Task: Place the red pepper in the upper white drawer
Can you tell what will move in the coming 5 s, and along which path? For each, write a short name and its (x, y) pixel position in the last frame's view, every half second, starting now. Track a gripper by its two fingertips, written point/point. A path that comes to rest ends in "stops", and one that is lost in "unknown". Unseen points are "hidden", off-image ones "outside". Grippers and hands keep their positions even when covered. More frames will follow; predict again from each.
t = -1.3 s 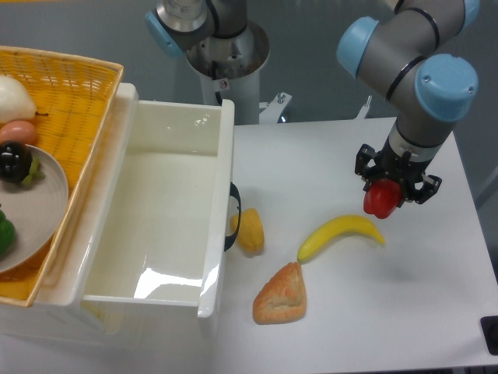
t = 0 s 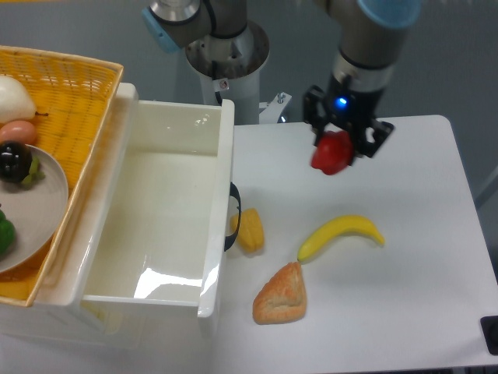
red bell pepper: (333, 152) (273, 158) (212, 164) (163, 171) (159, 184) (160, 196) (159, 204) (158, 209) (158, 212) (157, 216) (159, 216)
gripper: (332, 156)/(331, 155) (260, 151)/(259, 150) (200, 164)/(198, 162) (166, 180)/(165, 179) (164, 193)/(163, 191) (166, 206)/(165, 202) (164, 213)/(162, 210) (162, 218)/(160, 215) (159, 225)/(153, 212) (163, 236)/(150, 206) (167, 241)/(148, 199)

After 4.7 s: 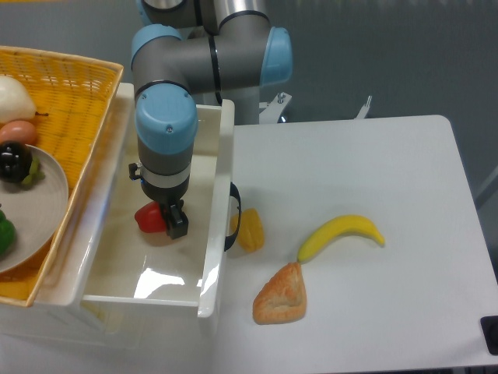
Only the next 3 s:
gripper: (166, 240)/(149, 204) (172, 240)/(152, 199) (172, 228)/(149, 187) (187, 211)/(153, 173) (276, 187)/(224, 162) (359, 180)/(306, 165) (382, 205)/(338, 187)

